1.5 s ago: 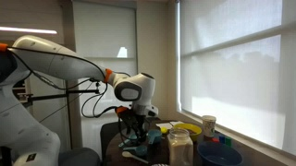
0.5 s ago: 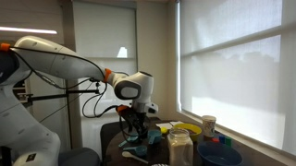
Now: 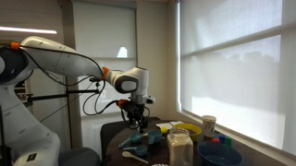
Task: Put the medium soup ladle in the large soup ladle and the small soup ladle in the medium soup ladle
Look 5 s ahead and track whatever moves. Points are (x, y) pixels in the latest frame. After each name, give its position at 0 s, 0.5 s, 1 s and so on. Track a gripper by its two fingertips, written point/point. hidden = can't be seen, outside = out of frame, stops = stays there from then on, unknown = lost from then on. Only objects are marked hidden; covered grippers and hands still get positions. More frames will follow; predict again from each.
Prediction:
medium teal soup ladle: (131, 139) (131, 139) (131, 139) (131, 139) (131, 139) (131, 139) (131, 139) (131, 137) (129, 131) (128, 127) (129, 126)
gripper: (141, 133)/(132, 126) (141, 133)/(132, 127) (142, 134)/(131, 130) (143, 136)/(131, 132) (143, 139)/(133, 135) (144, 140)/(135, 136) (142, 141)/(138, 139) (141, 139)/(140, 138) (139, 132)/(139, 131) (139, 125)/(138, 125) (138, 125)/(138, 125)

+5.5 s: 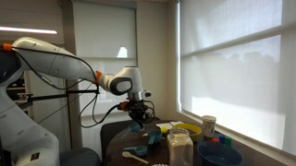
medium teal soup ladle: (132, 129) (141, 133) (148, 130) (149, 132) (150, 133) (151, 134) stops
gripper: (142, 128)/(141, 128) (152, 131)/(151, 131) (156, 128)/(156, 128) (158, 129)/(157, 129) (158, 130)/(158, 130) (158, 131)/(158, 131) (161, 132)/(161, 132) (159, 131)/(158, 132) (158, 132)/(158, 132) (158, 133)/(158, 133) (161, 133)/(155, 133)

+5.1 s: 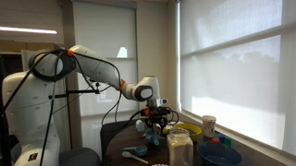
gripper: (162, 133)/(154, 133) (164, 131)/(151, 131) (164, 131)/(151, 131) (157, 127)/(145, 125) (146, 132)/(138, 127) (136, 139)/(131, 132) (132, 146)/(129, 137) (133, 151)/(131, 142) (136, 152)/(134, 142) (137, 150)/(136, 145) (136, 151)/(136, 146)

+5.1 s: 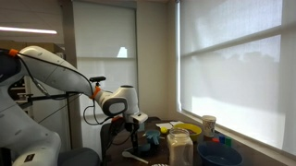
small teal soup ladle: (140, 148) (139, 143) (136, 133) (136, 132) (136, 131) (137, 129) (138, 127) (141, 129) (144, 132) (146, 133) (148, 134)
gripper: (136, 151)/(136, 147) (135, 145)/(135, 144) (132, 136)/(132, 135) (132, 133)/(132, 132) (132, 134)/(132, 133) (133, 131)/(133, 131) (133, 131)/(133, 130) (136, 130)/(136, 129) (139, 133)/(138, 132) (142, 133)/(141, 132) (143, 134)/(142, 133)

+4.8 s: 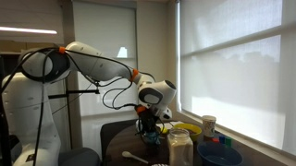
gripper: (143, 134)/(142, 133) (144, 135)/(142, 132) (147, 136)/(141, 127) (149, 132)/(141, 122) (154, 132)/(143, 126) (156, 140)/(145, 134) (159, 140)/(148, 136) (161, 140)/(149, 137) (162, 140)/(149, 136) (162, 140)/(148, 137) (156, 139)/(143, 135)

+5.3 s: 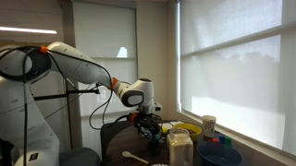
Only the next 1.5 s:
gripper: (153, 139)/(140, 134) (151, 135)/(139, 130) (147, 125)/(137, 120) (142, 118)/(132, 113)

